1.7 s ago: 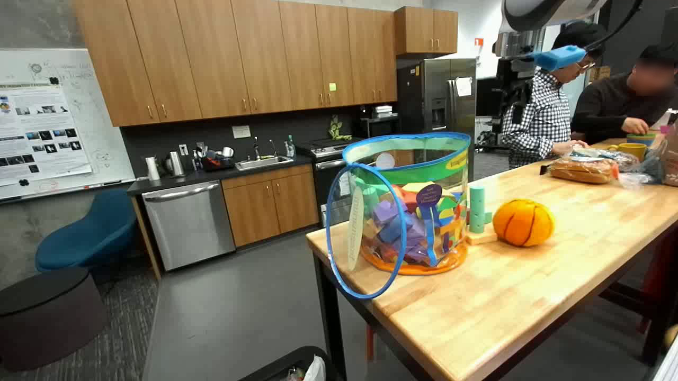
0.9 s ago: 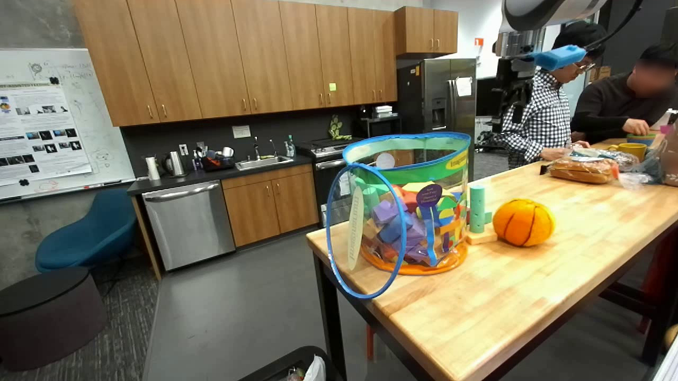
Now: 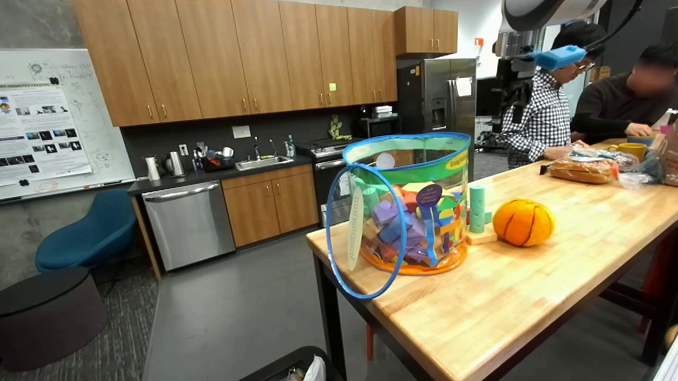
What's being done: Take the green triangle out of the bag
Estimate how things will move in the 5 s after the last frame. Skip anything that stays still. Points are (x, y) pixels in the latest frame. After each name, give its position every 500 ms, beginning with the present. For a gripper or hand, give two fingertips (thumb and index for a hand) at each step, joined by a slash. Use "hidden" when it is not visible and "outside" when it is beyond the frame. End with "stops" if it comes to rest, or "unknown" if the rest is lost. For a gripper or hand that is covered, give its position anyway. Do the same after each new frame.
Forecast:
gripper: (515, 125)/(497, 134) (514, 125)/(496, 134) (511, 99)/(495, 111) (477, 62)/(463, 75) (432, 48)/(419, 61) (427, 49)/(415, 62) (395, 55)/(378, 67) (389, 56)/(371, 70) (388, 63)/(371, 76) (383, 100)/(367, 112) (391, 112)/(377, 125)

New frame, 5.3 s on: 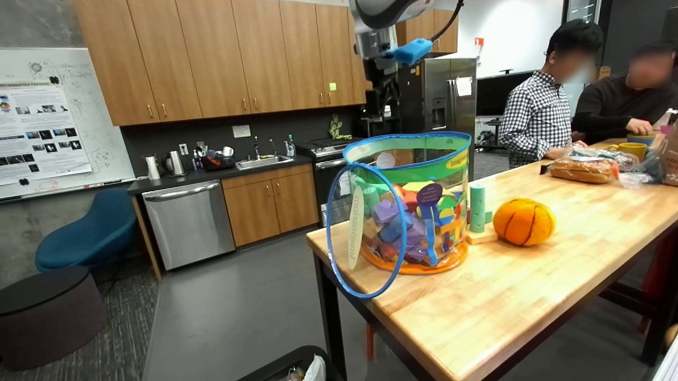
green triangle block: (376, 193) (376, 193) (376, 193) (376, 193) (376, 193) (376, 193) (376, 193) (376, 193) (377, 192) (380, 190) (387, 173)
gripper: (395, 118)/(383, 131) (401, 118)/(390, 132) (399, 117)/(387, 132) (398, 118)/(386, 132) (389, 154)/(377, 169) (383, 175)/(371, 191) (381, 177)/(369, 192) (375, 182)/(366, 192) (372, 184)/(367, 190) (372, 184)/(367, 190) (389, 154)/(383, 160)

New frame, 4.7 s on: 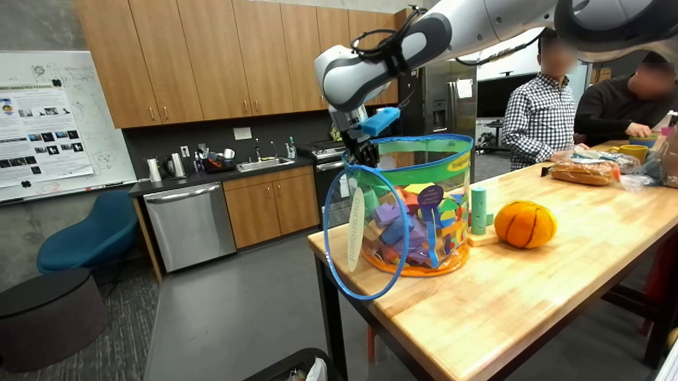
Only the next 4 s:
green triangle block: (381, 188) (392, 159) (401, 139) (417, 129) (443, 114) (460, 129) (456, 167) (449, 183) hidden
human hand on the right: (646, 131)/(650, 137) (646, 130)/(650, 135) (645, 130)/(649, 134) (640, 127)/(645, 132) (628, 129)/(633, 133) (609, 143)/(614, 147) (609, 142)/(615, 146) (608, 142)/(615, 146) (600, 142)/(605, 146)
gripper: (376, 178)/(370, 185) (398, 139)/(392, 145) (403, 133)/(395, 139) (406, 134)/(397, 139) (449, 106)/(438, 111) (465, 120)/(452, 123) (457, 155)/(445, 158) (448, 177)/(437, 179) (445, 180)/(427, 184)

